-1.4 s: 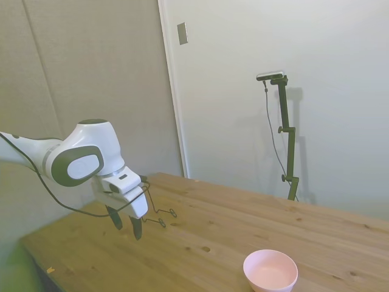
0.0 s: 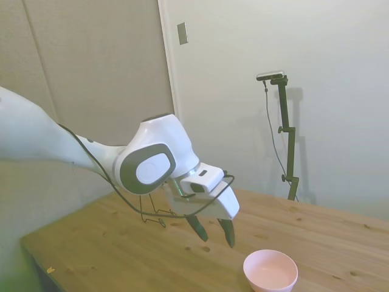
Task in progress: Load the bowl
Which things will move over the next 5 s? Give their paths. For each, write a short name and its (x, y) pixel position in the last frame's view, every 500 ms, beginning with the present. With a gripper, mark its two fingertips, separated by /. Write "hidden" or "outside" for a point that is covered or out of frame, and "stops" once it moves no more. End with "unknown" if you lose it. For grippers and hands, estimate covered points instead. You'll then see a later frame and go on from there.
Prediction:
pink bowl: (270, 274) (270, 274) (270, 274) (270, 274) (272, 273) (261, 252) (222, 213) (191, 200) (170, 198) (156, 197) (155, 198)
robot gripper: (205, 242)/(232, 248) (231, 255)/(258, 264) (243, 266)/(267, 275) (247, 264)/(263, 273) (250, 263)/(258, 268) (240, 243)/(244, 246) (204, 205)/(208, 207) (176, 192)/(179, 194) (157, 188)/(159, 190) (144, 186)/(147, 187) (144, 186)/(146, 187)

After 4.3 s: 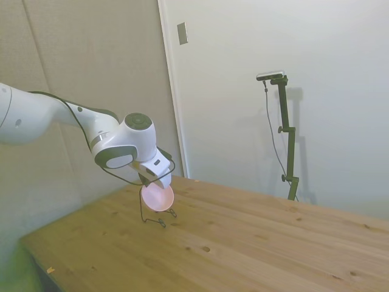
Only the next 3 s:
pink bowl: (157, 196) (155, 197) (155, 198) (156, 200) (156, 203) stops

